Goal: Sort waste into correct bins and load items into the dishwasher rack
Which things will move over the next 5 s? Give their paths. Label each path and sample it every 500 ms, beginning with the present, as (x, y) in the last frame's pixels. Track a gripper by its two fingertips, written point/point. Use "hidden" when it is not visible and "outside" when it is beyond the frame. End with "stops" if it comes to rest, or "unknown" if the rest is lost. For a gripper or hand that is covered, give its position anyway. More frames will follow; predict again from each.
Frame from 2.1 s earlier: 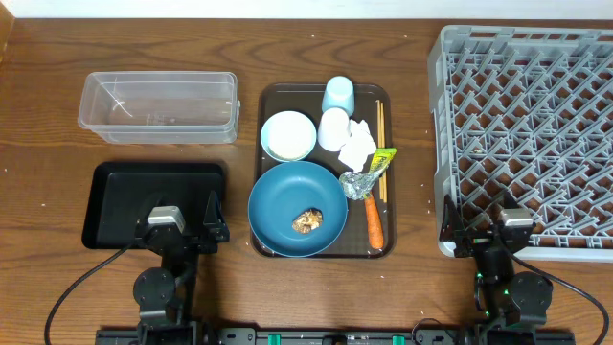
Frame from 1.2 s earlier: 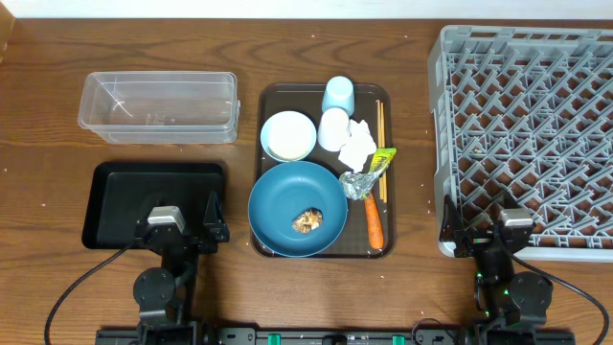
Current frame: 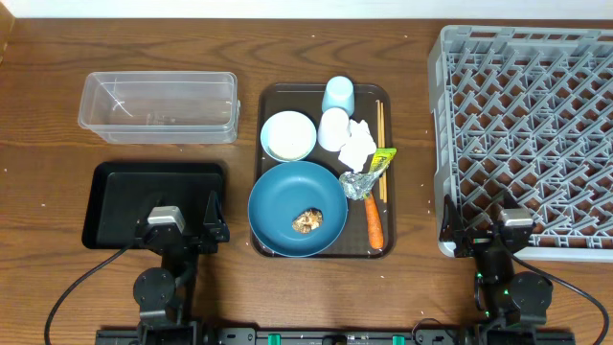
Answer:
robot's left gripper: (166, 196)/(214, 193) (184, 198)/(219, 191) (211, 200)/(241, 201) (216, 202)/(254, 195) (315, 189)/(356, 205) (327, 207)/(372, 223) (321, 214)/(366, 225) (319, 207)/(364, 221) (330, 219)/(372, 237) (322, 220)/(358, 236) (327, 219)/(351, 229)

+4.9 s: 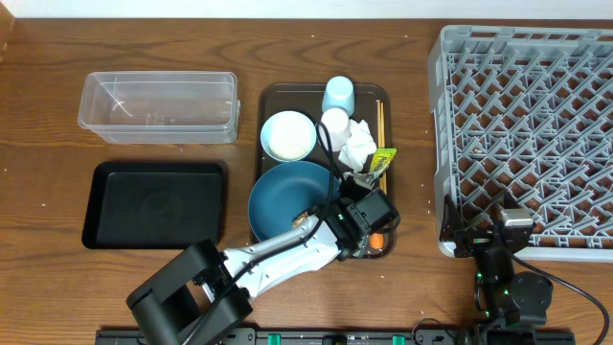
dark blue plate: (297, 209) (297, 209) (295, 208) (284, 202) (252, 192) (206, 198) (180, 184) (183, 173) (171, 181) (163, 184) (185, 184)
brown food scrap: (307, 220) (307, 220) (305, 220) (292, 216) (268, 207) hidden (173, 205) hidden (174, 214) (153, 230) (147, 234)
robot's left gripper: (324, 219)/(354, 232) (330, 220)/(347, 228) (340, 225)/(341, 226) (344, 215)/(345, 216) (299, 191)/(300, 191) (227, 165)/(228, 164) (185, 148)/(186, 148) (172, 143)/(172, 143) (156, 150)/(156, 150) (147, 155)/(146, 154) (178, 153)/(178, 152)

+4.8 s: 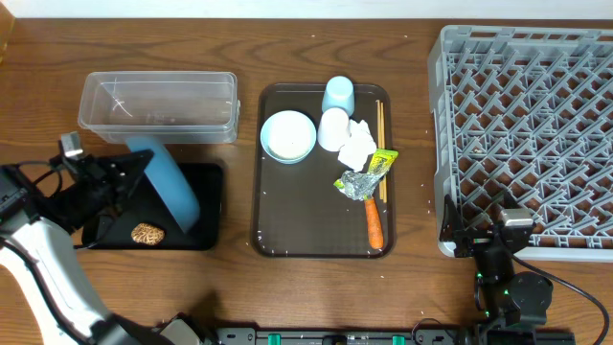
dark blue plate: (164, 184) (217, 185) (264, 196) (283, 201) (298, 207) stops
robot's left gripper: (151, 153)/(151, 153) (233, 168)/(234, 167) (311, 175)/(312, 175) (339, 194)/(340, 194) (343, 204)/(348, 205) (321, 202)/(354, 206) (283, 136)/(319, 141) (299, 138)/(329, 147) (299, 142)/(326, 151) stops

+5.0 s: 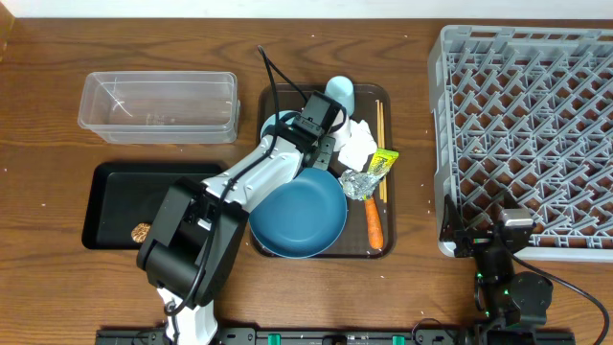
light blue bowl: (288, 136) (288, 136) (284, 138) (282, 138) (286, 132) (232, 164) (199, 186) (179, 193) (172, 189) (172, 183) (166, 183)
white rice: hidden hidden hidden hidden hidden (208, 186) (196, 194) (177, 203) (170, 208) (172, 212) (172, 214)
robot's left gripper: (300, 143)/(322, 150) (304, 146)/(318, 151) (309, 148)/(313, 149) (307, 141)/(308, 141) (314, 135)/(315, 136) (245, 151)/(246, 151) (210, 159)/(210, 158) (180, 175)/(181, 174) (165, 175)/(165, 174) (157, 172)/(157, 171) (147, 175)/(147, 174)

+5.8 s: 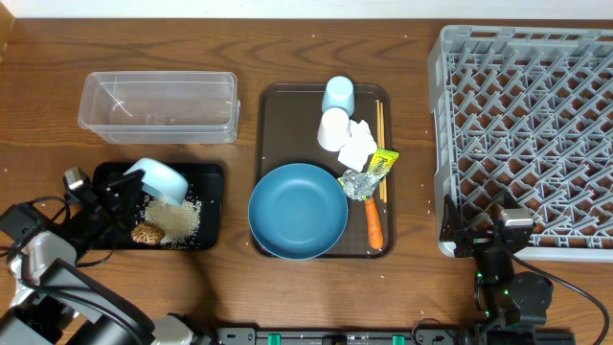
light blue bowl: (157, 182) (153, 180) (153, 179) (181, 171) (210, 161) (262, 123) (283, 122) (291, 134) stops
robot's left gripper: (141, 172)/(141, 172) (139, 171)/(139, 170) (142, 169)/(141, 169) (176, 159)/(176, 158) (215, 149)/(216, 148) (276, 112)/(276, 112) (296, 113)/(297, 113) (288, 121)/(299, 119) (262, 135)/(304, 131) (299, 179)/(338, 185) (335, 172)/(388, 183)

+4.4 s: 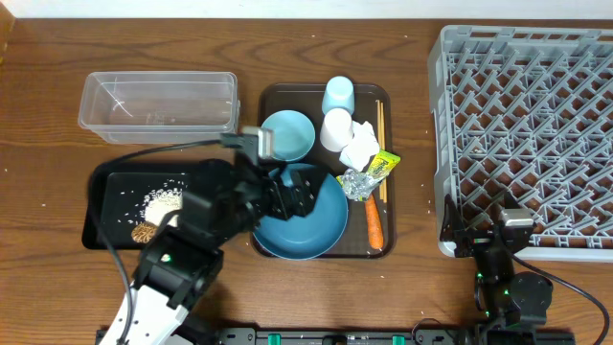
robot's left gripper: (290, 164)/(328, 170) (323, 177)/(376, 186) (351, 192)/(400, 197) (360, 211)/(408, 210) (360, 220)/(406, 216) (361, 221)/(407, 218) (356, 223)/(398, 221) (352, 221)/(394, 218) (349, 219)/(387, 215) (358, 221)/(391, 219) (361, 223)/(385, 220)

